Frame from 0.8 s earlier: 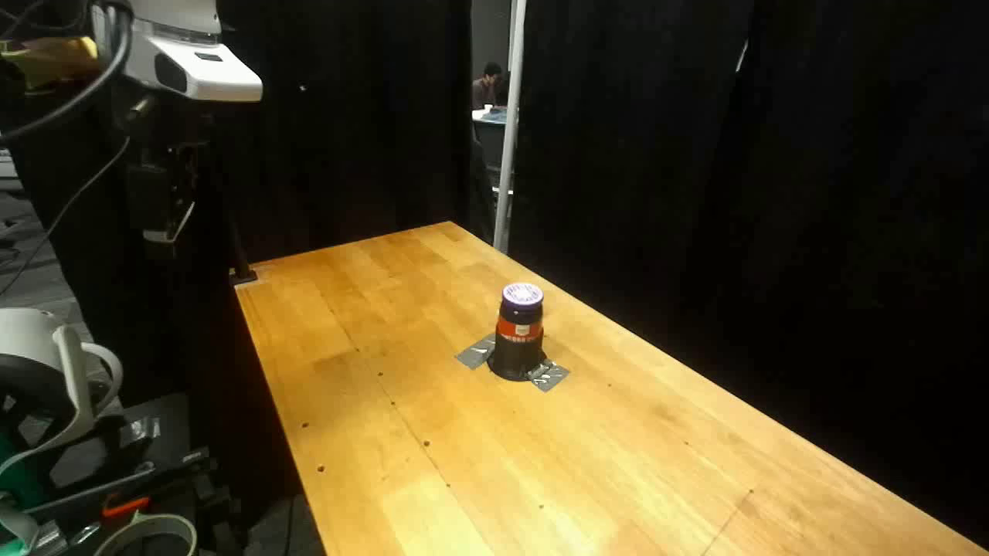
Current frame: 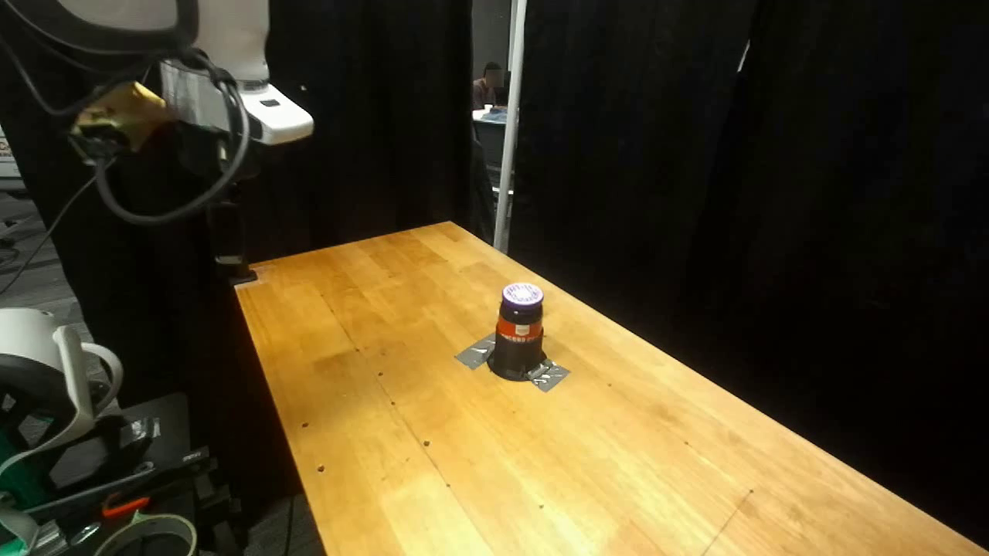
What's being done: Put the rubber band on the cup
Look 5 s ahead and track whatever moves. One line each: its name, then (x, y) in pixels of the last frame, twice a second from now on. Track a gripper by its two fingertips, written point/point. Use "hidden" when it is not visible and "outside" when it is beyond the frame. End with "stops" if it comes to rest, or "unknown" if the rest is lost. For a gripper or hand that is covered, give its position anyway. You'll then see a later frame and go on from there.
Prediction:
thin rubber band: (227, 247) (333, 258) (439, 269) (501, 257) (523, 280) (539, 285) (527, 297) (517, 306) stops
gripper: (231, 272)/(227, 235) (341, 286)/(318, 255) (453, 288)/(424, 266) (523, 272)/(488, 258) (544, 301)/(506, 289) (561, 297)/(522, 288) (553, 306)/(511, 298) (540, 329)/(494, 318) (537, 343)/(491, 323) (513, 342)/(486, 325) (500, 319)/(494, 315)

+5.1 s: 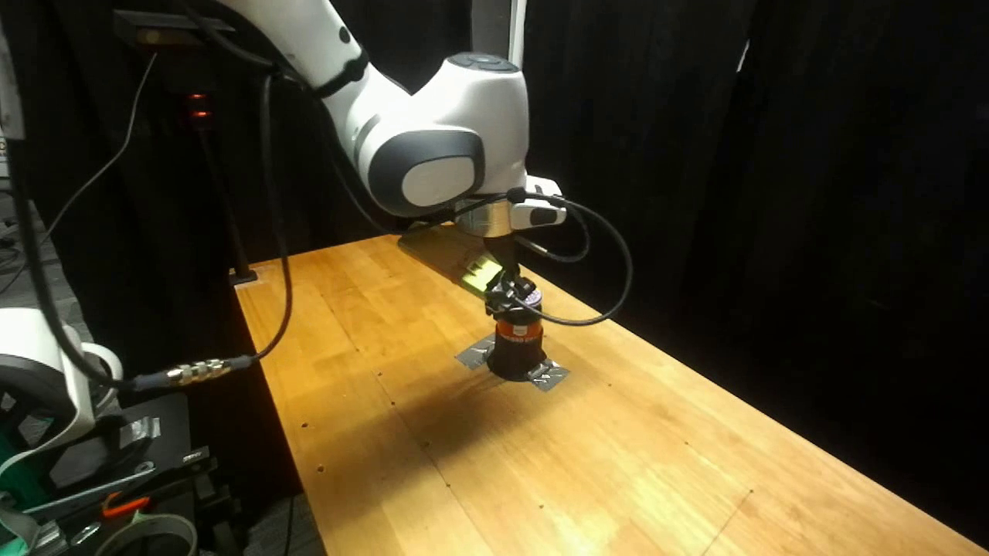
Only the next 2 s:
gripper: (498, 316)/(491, 312) (483, 302)/(477, 299) (464, 291)/(458, 288) (463, 293)/(457, 291) (461, 290)/(445, 282)

